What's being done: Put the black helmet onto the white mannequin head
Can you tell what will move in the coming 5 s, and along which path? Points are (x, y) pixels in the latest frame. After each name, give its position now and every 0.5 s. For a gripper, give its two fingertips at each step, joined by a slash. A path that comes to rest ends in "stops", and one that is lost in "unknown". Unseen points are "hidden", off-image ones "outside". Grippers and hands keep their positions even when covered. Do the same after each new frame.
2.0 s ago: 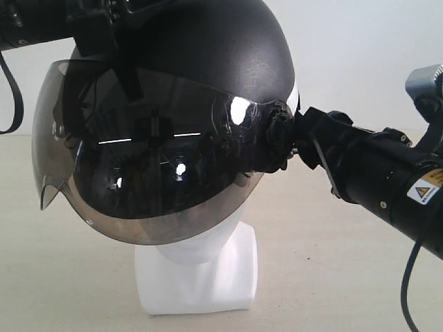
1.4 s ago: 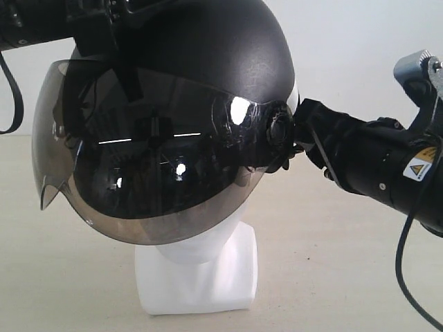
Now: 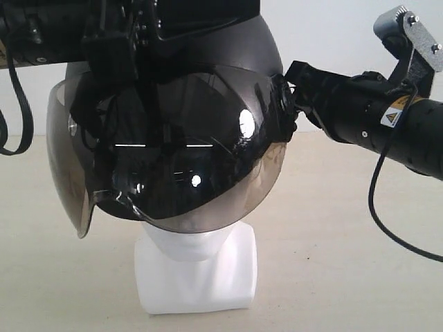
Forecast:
black helmet with tinted visor: (170, 111) (173, 111) (175, 111) (176, 111) (177, 112) (182, 115) (176, 115) stops
left gripper: (258, 10)/(256, 3) (255, 8)/(253, 2) (257, 9)/(255, 2) (261, 10)/(259, 3) (274, 12)/(271, 4) (282, 15)/(280, 7) (282, 15)/(280, 7) outside outside outside outside
right gripper: (277, 89)/(277, 97) (267, 71)/(265, 79) (274, 86)/(273, 94) (281, 99)/(279, 107) (282, 103)/(281, 111) (303, 106)/(307, 122) (348, 93)/(355, 98) outside outside outside outside

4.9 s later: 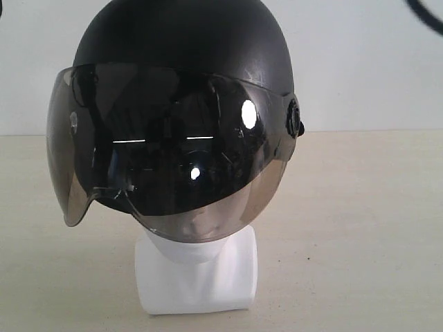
right gripper: outside outside (142, 49)/(152, 55) (141, 80)/(152, 86) (140, 112)/(151, 119) (140, 116)/(151, 123) (152, 111)/(162, 119) (172, 100)/(180, 109) (218, 101)/(224, 113) (303, 120)/(307, 135) (325, 110)/(329, 126)

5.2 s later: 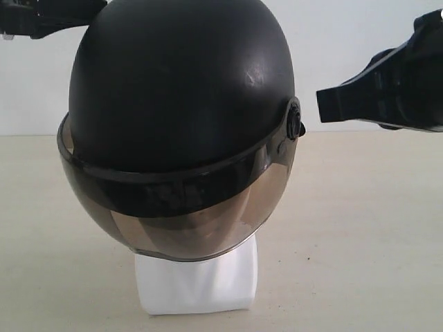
left gripper: (111, 14)/(111, 8) (97, 36)/(97, 30) (80, 54)/(80, 48) (62, 61)/(62, 55) (40, 27)/(39, 22) (33, 10)/(31, 4) (49, 17)/(48, 10) (65, 25)/(64, 17) (74, 29)/(74, 21) (77, 32)/(76, 24) (79, 35)/(78, 26)
right gripper: (318, 98)/(320, 115) (345, 83)/(347, 99) (340, 98)/(342, 110) (333, 111)/(336, 122) (314, 116)/(324, 133) (302, 120)/(316, 140) (299, 121)/(313, 142) (296, 122)/(311, 143) (291, 130)/(302, 153) (289, 121)/(296, 137) (288, 113)/(289, 121)

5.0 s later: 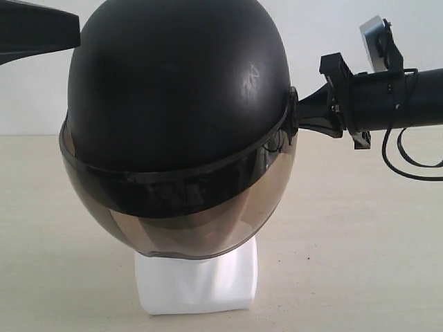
right gripper: (288, 113)/(289, 121) (287, 104)/(291, 124) (287, 96)/(292, 127) (317, 86)/(324, 113) (361, 86)/(364, 99) (404, 79)/(405, 92) outside outside outside outside outside

